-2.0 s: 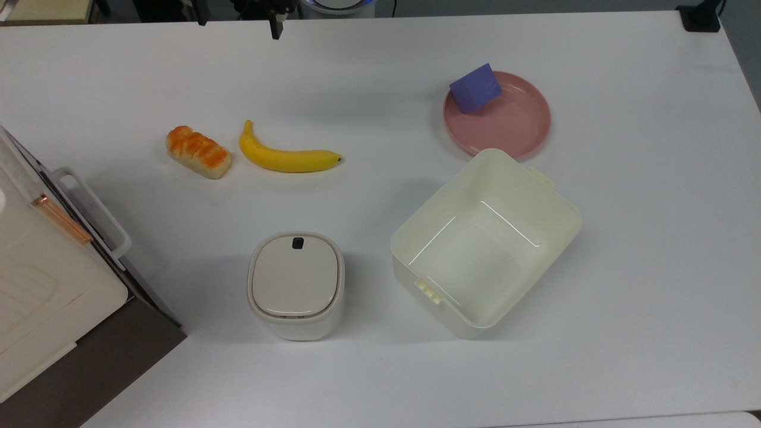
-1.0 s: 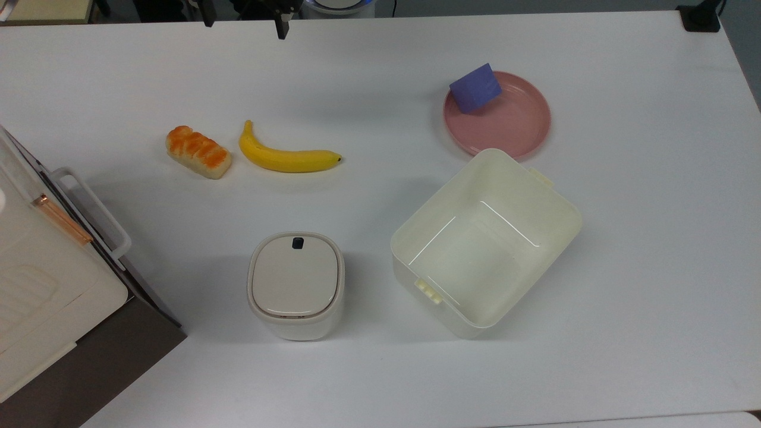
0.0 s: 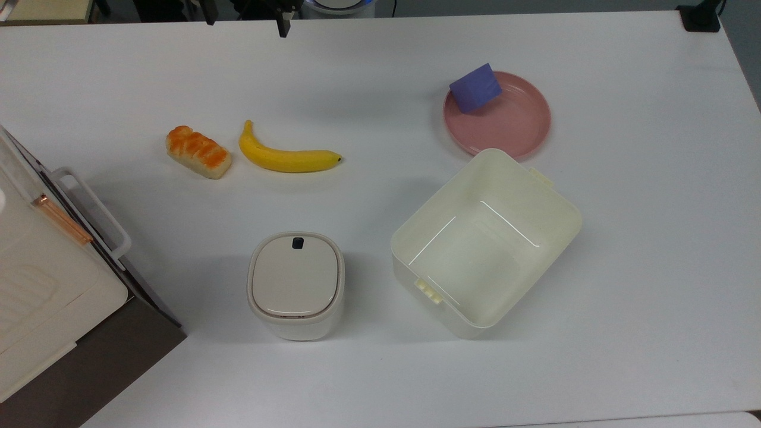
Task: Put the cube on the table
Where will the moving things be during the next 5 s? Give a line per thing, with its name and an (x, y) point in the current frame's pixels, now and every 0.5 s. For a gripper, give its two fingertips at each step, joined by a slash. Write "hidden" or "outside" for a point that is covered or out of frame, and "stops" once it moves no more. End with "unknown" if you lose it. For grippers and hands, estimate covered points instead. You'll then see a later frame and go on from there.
gripper: (214, 20)/(280, 32) (217, 15)/(282, 28) (220, 17)/(285, 28) (235, 27)/(300, 36) (304, 43)/(366, 44) (362, 41)/(421, 41) (415, 37)/(468, 36) (449, 46)/(492, 42) (448, 60)/(488, 56) (443, 69)/(482, 65) (439, 79)/(470, 75)

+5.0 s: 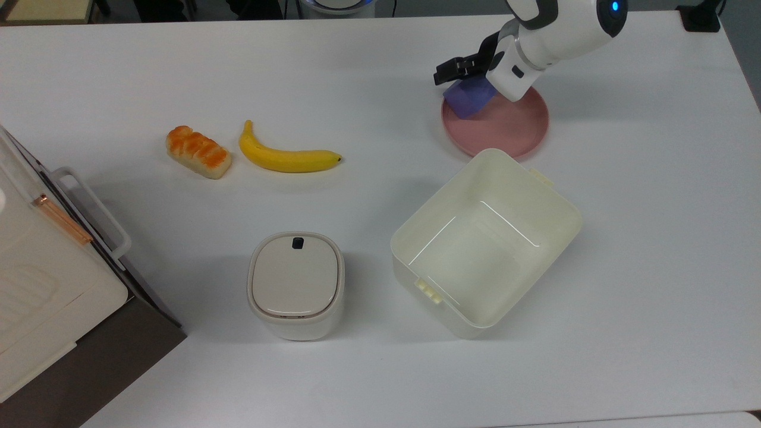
purple cube: (470, 94) (461, 106) (466, 109) (475, 112) (484, 114) (484, 114) (483, 115) (480, 117) (460, 123) (393, 136) (371, 173)
gripper: (439, 78)/(471, 75) (449, 80)/(455, 80) (453, 82)/(453, 82) (454, 84)/(455, 84) (452, 85)/(473, 85) (475, 98)/(519, 105) (463, 112)/(504, 122) (466, 113)/(492, 126) (457, 110)/(485, 125) (381, 124)/(408, 145) (342, 120)/(380, 156)

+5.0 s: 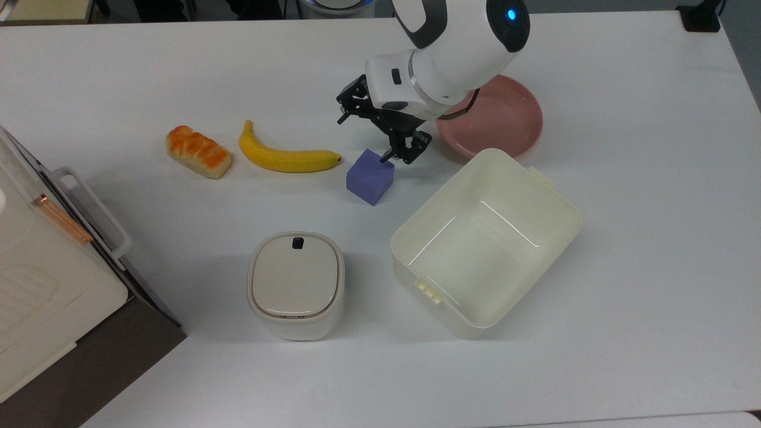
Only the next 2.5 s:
gripper: (342, 120)/(380, 156) (302, 105)/(346, 144) outside/(250, 16) outside outside (197, 5)/(262, 18)

